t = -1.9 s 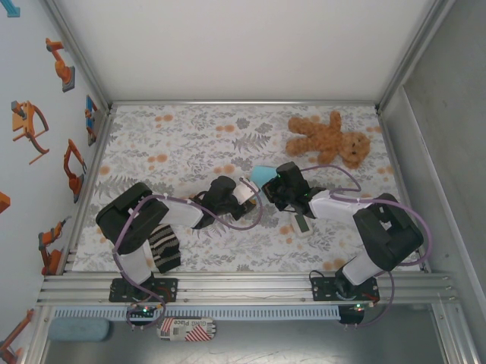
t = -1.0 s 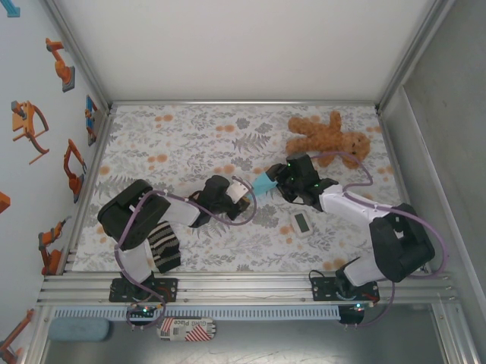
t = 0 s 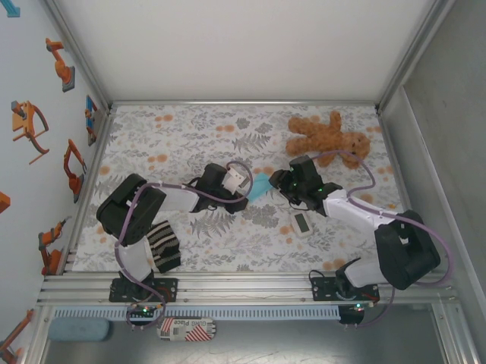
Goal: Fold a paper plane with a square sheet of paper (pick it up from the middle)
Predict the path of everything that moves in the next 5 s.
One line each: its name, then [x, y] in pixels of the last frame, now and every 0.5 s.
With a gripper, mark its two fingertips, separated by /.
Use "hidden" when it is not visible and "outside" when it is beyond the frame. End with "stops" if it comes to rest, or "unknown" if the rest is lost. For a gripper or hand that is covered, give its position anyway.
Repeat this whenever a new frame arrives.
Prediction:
robot's right gripper: [273, 180]/[282, 189] [265, 184]/[273, 192] [260, 185]/[268, 191] [252, 187]/[257, 191] [260, 187]/[270, 192] [255, 187]/[269, 192] stops

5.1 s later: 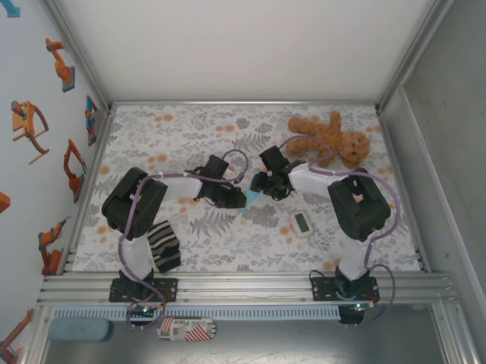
robot's right gripper: [255, 189]/[269, 193] [257, 180]/[270, 183] [250, 192]/[252, 192] stops

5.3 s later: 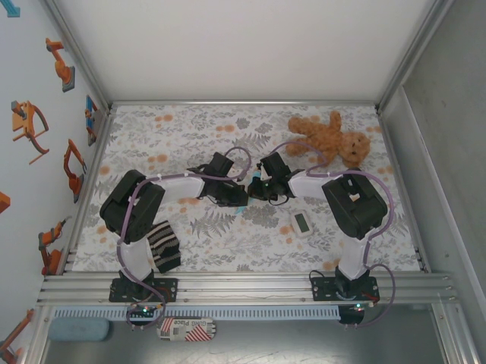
robot's left gripper: [247, 204]/[248, 204] [247, 205]/[247, 205] [246, 207]/[246, 207] [246, 208]/[246, 208] [244, 209]/[245, 209] [233, 222]/[233, 222] [243, 203]/[243, 203] stops

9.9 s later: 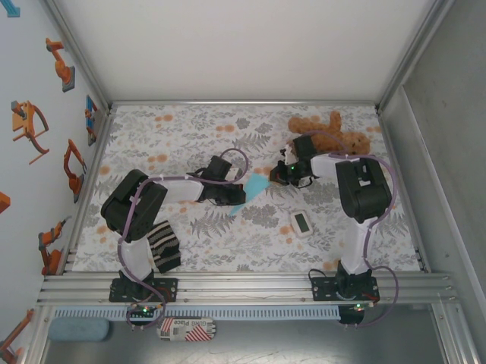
light blue paper sheet: [251, 191] [251, 191] [251, 192] [250, 193] [250, 193] [249, 194] [249, 194] [239, 194] [229, 193] stops
robot's left gripper: [244, 201]/[244, 201] [245, 197]/[247, 197] [196, 177]/[220, 174] [173, 182]/[198, 177] [174, 184]/[199, 180] [175, 185]/[200, 181] [169, 188]/[193, 180] [171, 192]/[190, 180] [193, 195]/[205, 186] [207, 195]/[215, 189] [215, 192]/[220, 189]
robot's right gripper: [270, 179]/[270, 179] [286, 163]/[286, 163] [262, 178]/[273, 181] [243, 180]/[256, 183] [245, 184]/[256, 187] [252, 188]/[254, 189] [252, 178]/[252, 178] [225, 175]/[225, 175] [232, 183]/[232, 184] [237, 186]/[237, 186] [237, 185]/[237, 185]

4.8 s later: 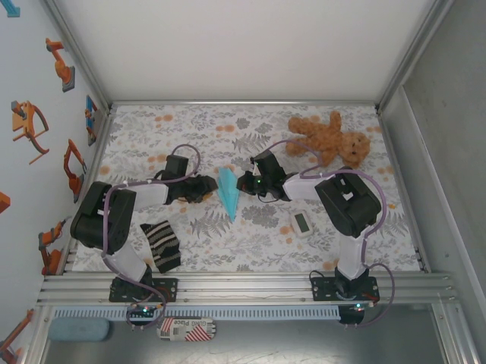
robot's left gripper: [213, 192]/[218, 188] [219, 189]/[221, 187] [217, 183]/[217, 183] [212, 184]/[212, 184] [214, 187]/[214, 187] stops
robot's right gripper: [237, 185]/[237, 185] [237, 185]/[238, 185] [242, 181]/[242, 181] [248, 180]/[248, 180] [246, 184]/[250, 185] [233, 188]/[239, 189] [232, 190]/[239, 191] [227, 195]/[235, 196] [222, 199]/[234, 199] [220, 200]/[233, 199] [224, 201]/[235, 200]

